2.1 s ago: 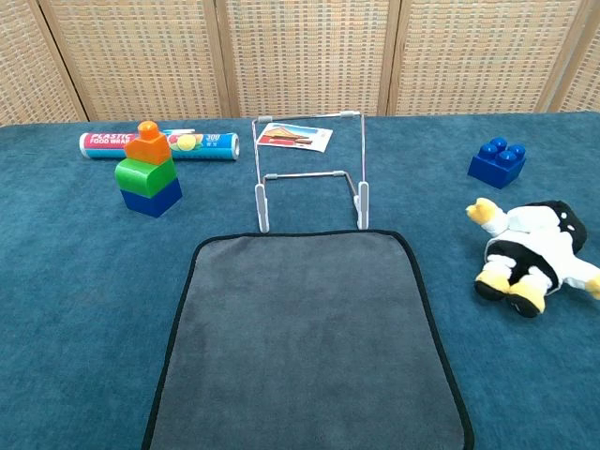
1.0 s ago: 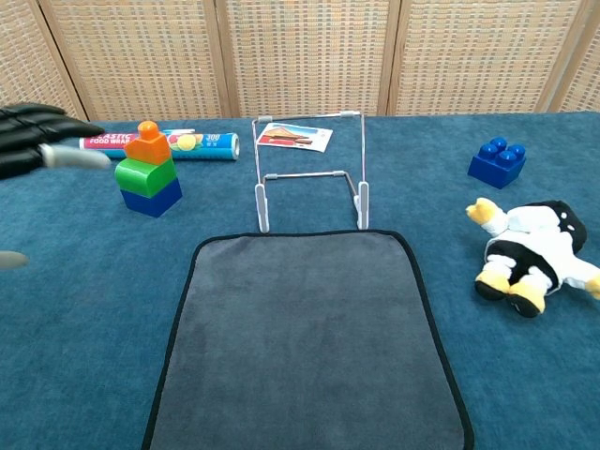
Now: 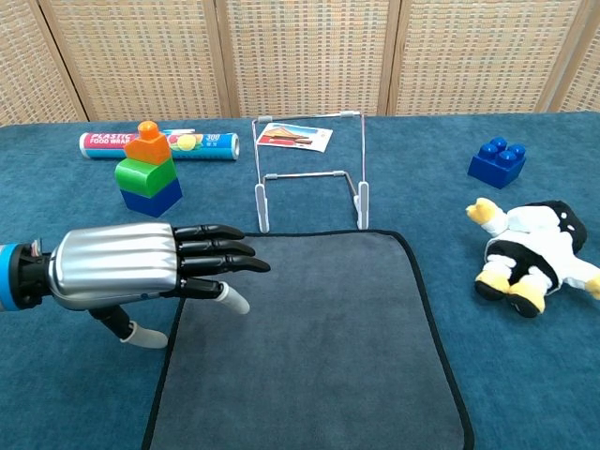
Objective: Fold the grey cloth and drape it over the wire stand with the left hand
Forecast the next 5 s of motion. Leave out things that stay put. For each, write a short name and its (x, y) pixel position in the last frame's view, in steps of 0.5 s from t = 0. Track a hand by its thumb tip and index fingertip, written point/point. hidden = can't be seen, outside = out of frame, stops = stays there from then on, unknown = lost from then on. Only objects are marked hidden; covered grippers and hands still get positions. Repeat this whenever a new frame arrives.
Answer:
grey and blue cloth: (306, 349) (306, 349) (307, 349) (307, 349) (308, 348) (302, 346) (266, 341) (185, 330) (145, 326) (147, 332) (161, 333)
silver and black robot hand: (165, 342)/(247, 309) (175, 337)/(250, 307) (187, 328)/(248, 312) (195, 320)/(227, 315) (200, 307)/(215, 306) (191, 301)/(198, 301) (156, 287)/(163, 286) (71, 269)/(80, 266) (35, 265)/(46, 262) (109, 278)/(118, 278) (172, 295)/(179, 297)

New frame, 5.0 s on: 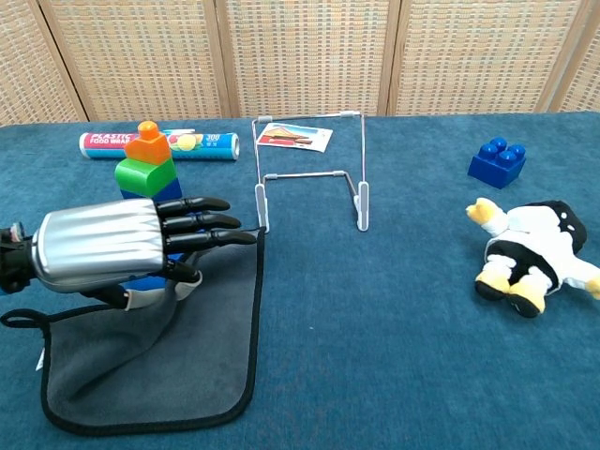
grey and blue cloth: (161, 333) (178, 331) (181, 333) (181, 335) stops
silver and black robot hand: (172, 295)/(179, 297) (211, 280)/(218, 282) (214, 299)/(276, 267) (176, 285)/(270, 211) (131, 293)/(205, 223) (95, 331)/(141, 293) (105, 332)/(138, 314) (125, 326)/(150, 321) (160, 331)/(181, 329) (209, 343)/(249, 319) (244, 337)/(325, 253)

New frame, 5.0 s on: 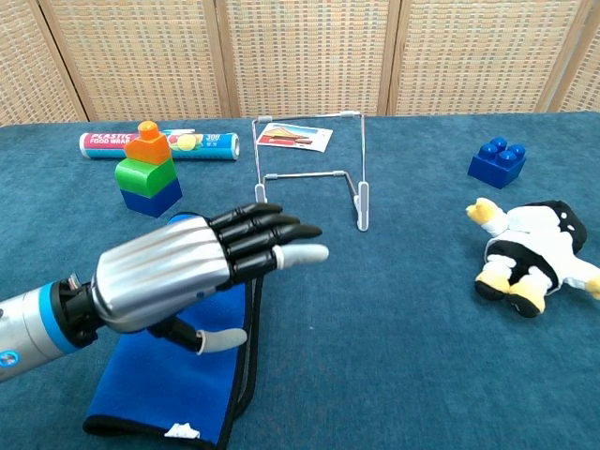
silver and black robot hand: (244, 337)/(325, 253) (209, 263)/(268, 165) (188, 234)/(232, 155) (190, 232)/(227, 175) (194, 229)/(225, 192) (188, 235)/(212, 209) (184, 241)/(207, 218) (185, 248)/(205, 228) (185, 248)/(202, 230) (189, 241)/(200, 225) (191, 233)/(198, 219)

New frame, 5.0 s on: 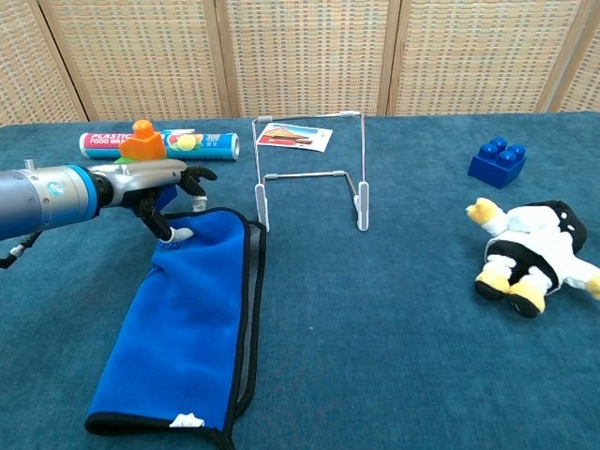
grey and blue cloth: (184, 331) (186, 316) (195, 275) (233, 198) (274, 74) (292, 28) (330, 17) (315, 40) (290, 55) (289, 73) (295, 104)
silver and black robot hand: (191, 233)/(198, 219) (186, 202)/(193, 188) (192, 146)/(200, 128) (208, 97)/(217, 76) outside outside outside outside outside outside (280, 38)/(291, 28)

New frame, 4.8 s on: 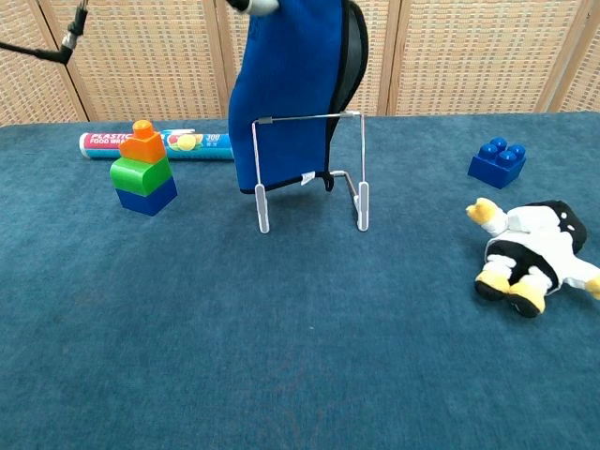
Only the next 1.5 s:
grey and blue cloth: (292, 92) (299, 123) (300, 154) (301, 166)
silver and black robot hand: (276, 5)/(287, 0) (286, 88)/(297, 70) (296, 100)/(333, 21) (222, 64)/(267, 1)

